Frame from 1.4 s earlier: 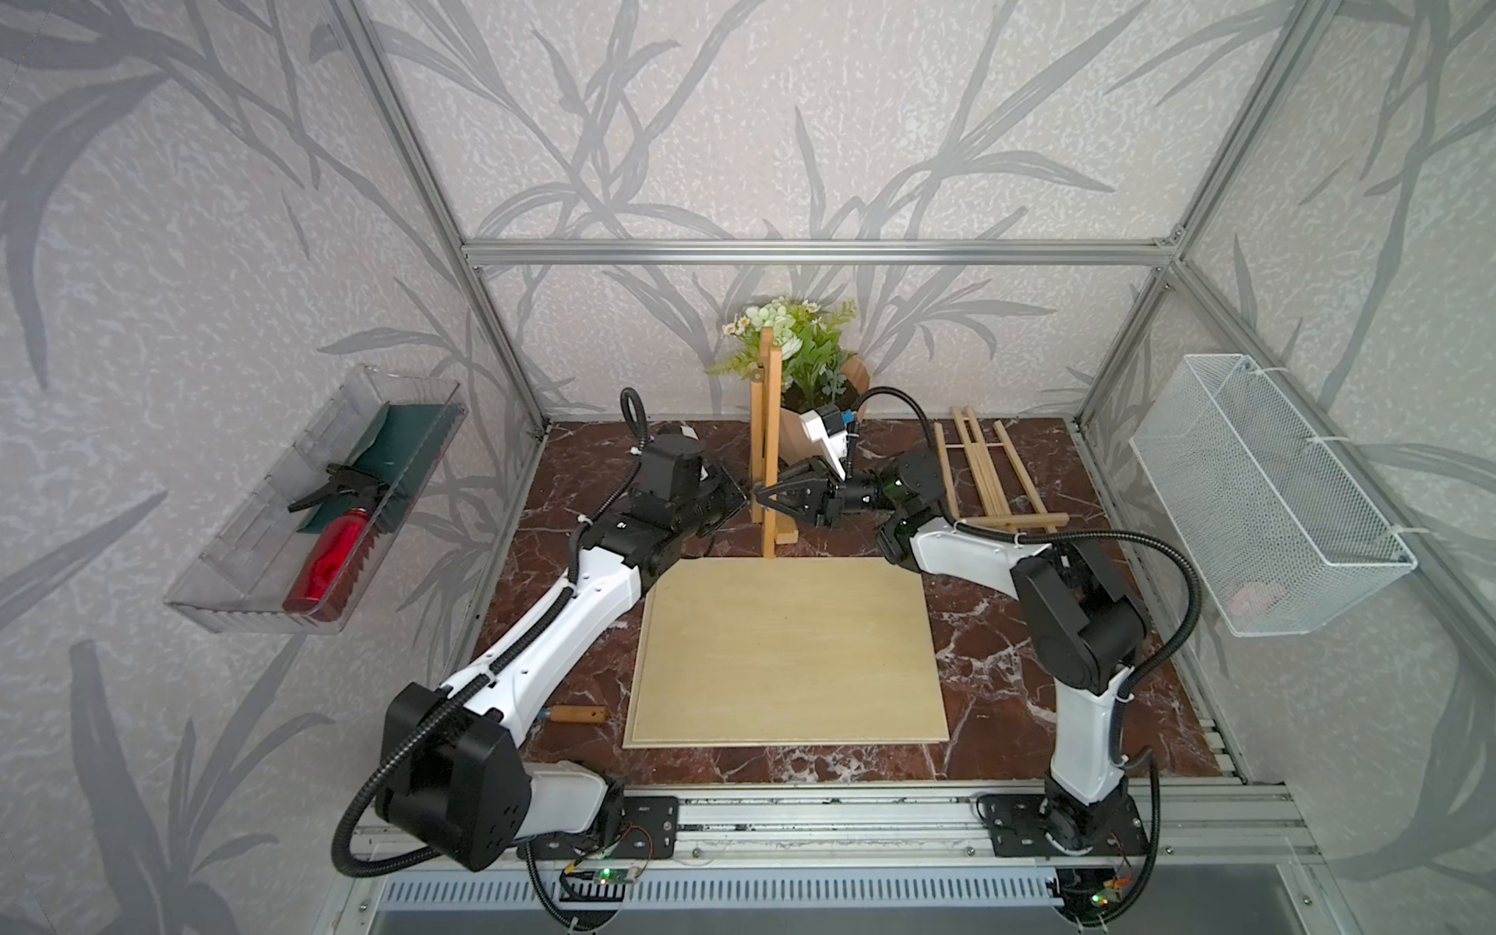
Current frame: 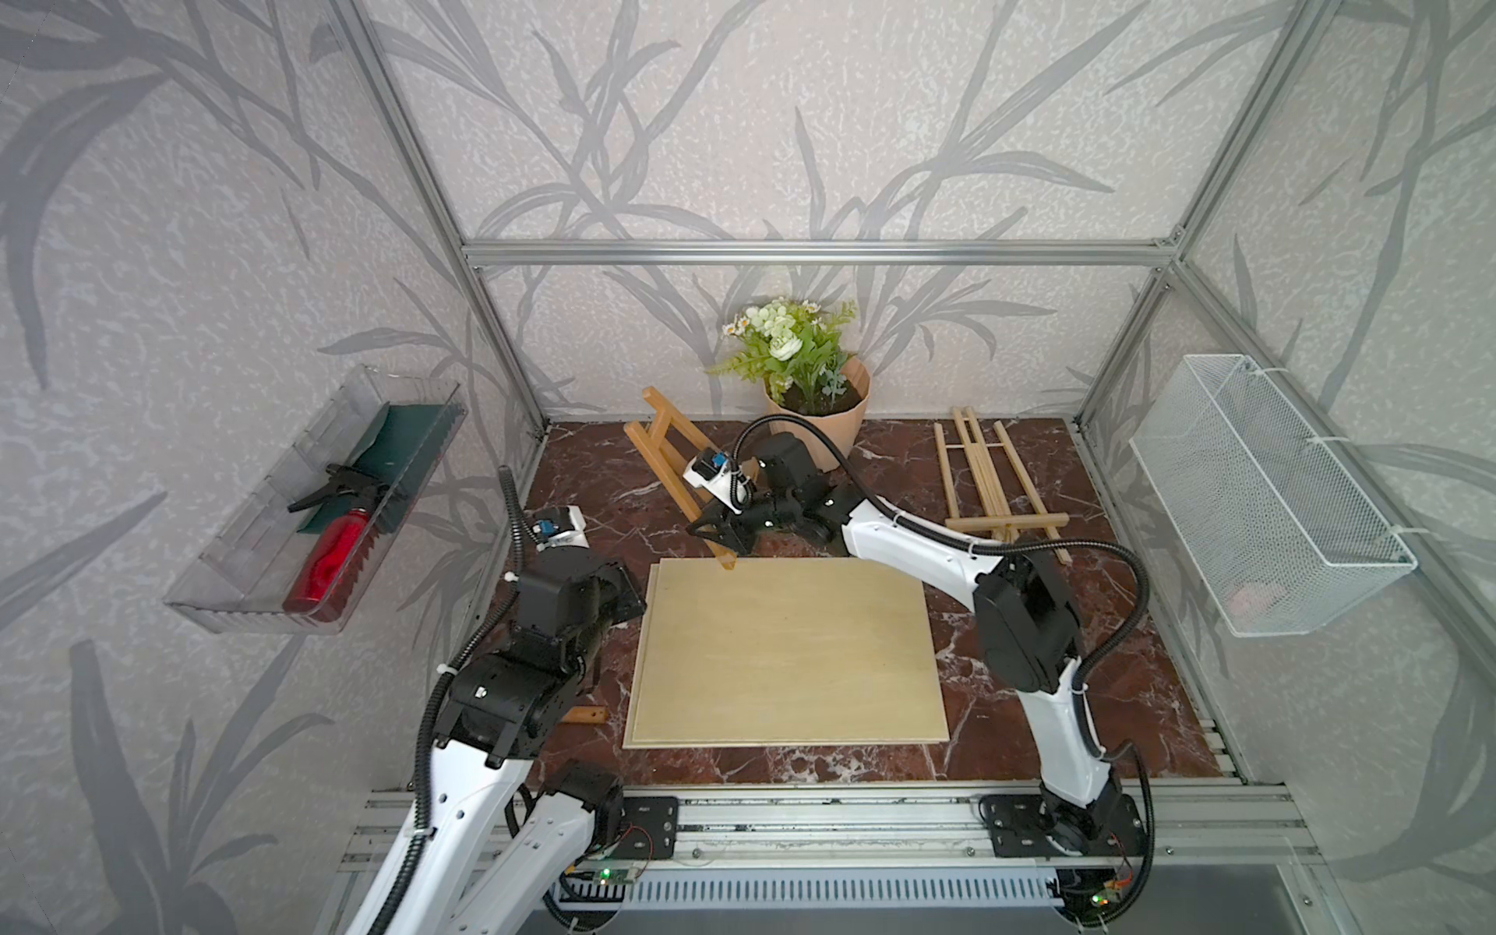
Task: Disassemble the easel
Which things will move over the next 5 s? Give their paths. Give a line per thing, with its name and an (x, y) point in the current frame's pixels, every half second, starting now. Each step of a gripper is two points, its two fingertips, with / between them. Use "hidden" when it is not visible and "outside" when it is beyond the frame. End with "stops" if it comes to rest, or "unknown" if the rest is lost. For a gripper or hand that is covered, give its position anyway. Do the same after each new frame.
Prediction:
wooden easel frame: (694, 477) (679, 484) (671, 486) (664, 487) (664, 496) stops
robot's left gripper: (614, 563)/(623, 560) (617, 579)/(626, 577) (619, 580)/(629, 577) (619, 579)/(629, 577) (620, 580)/(629, 577) (621, 580)/(630, 577) (617, 581)/(632, 577) (577, 588)/(645, 568) (559, 588)/(630, 563) (577, 503)/(645, 475) (611, 484)/(672, 469)
robot's right gripper: (686, 530)/(690, 521) (674, 536)/(678, 526) (685, 535)/(688, 524) (684, 532)/(686, 522) (679, 527)/(682, 515) (674, 525)/(679, 503) (673, 532)/(682, 506) (708, 480)/(744, 441) (921, 454)/(987, 451) (975, 492)/(1038, 503) (954, 521)/(1014, 518)

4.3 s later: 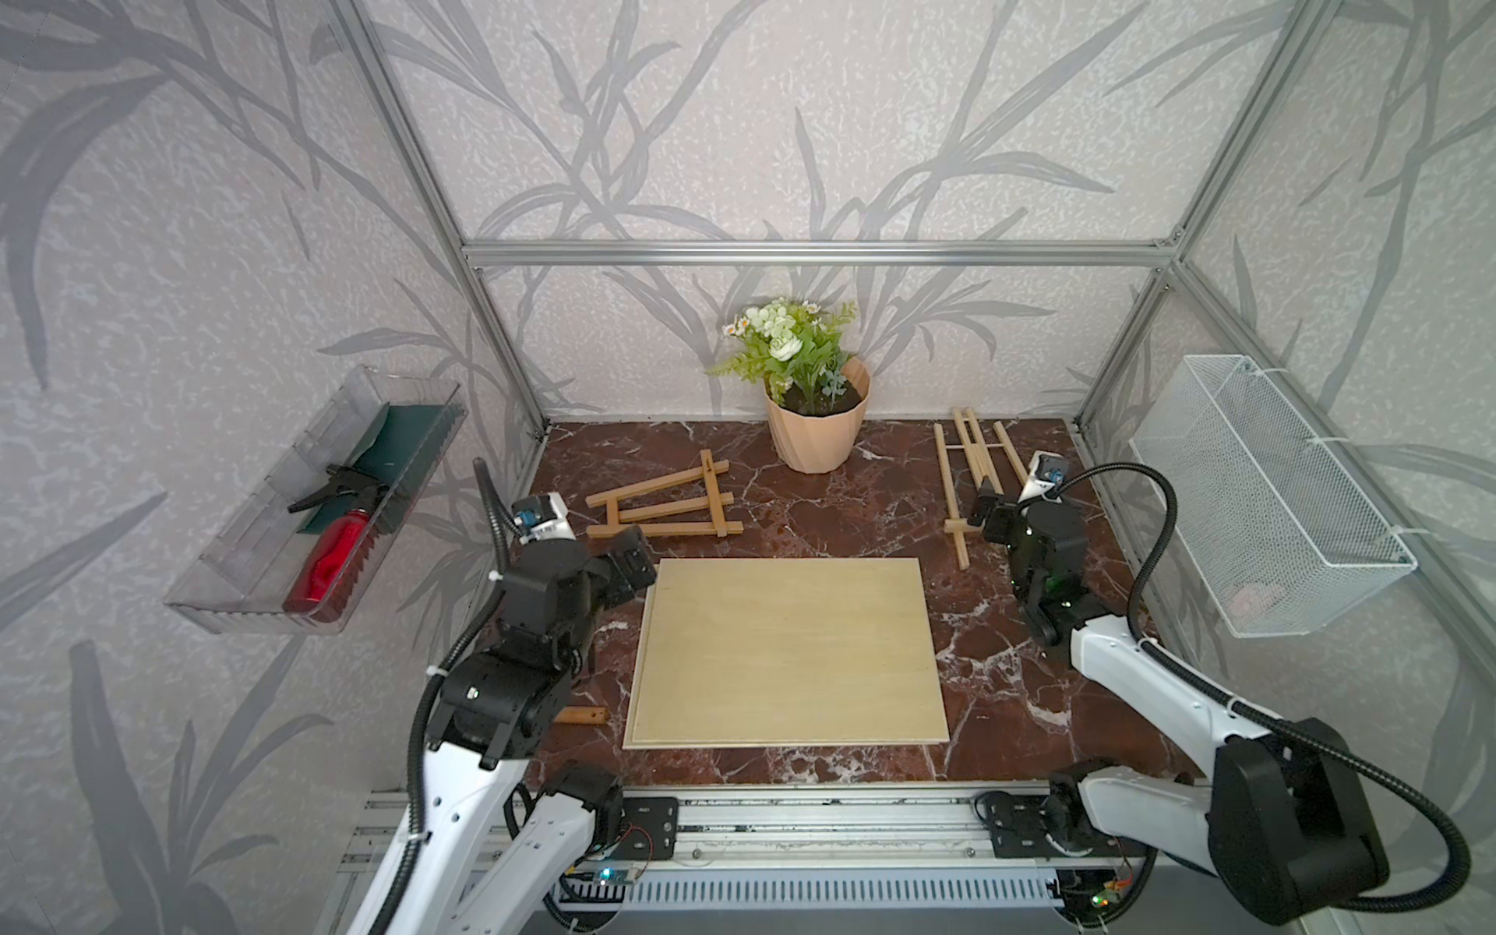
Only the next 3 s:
robot's left gripper: (568, 556)/(636, 529) (611, 459)/(674, 438) (569, 532)/(629, 514) (564, 563)/(622, 545) (580, 553)/(639, 541) stops
robot's right gripper: (983, 479)/(1047, 490) (963, 508)/(1025, 510) (962, 521)/(1022, 517) (957, 556)/(1015, 549) (956, 554)/(1014, 547) (963, 539)/(1020, 534) (962, 540)/(1019, 535)

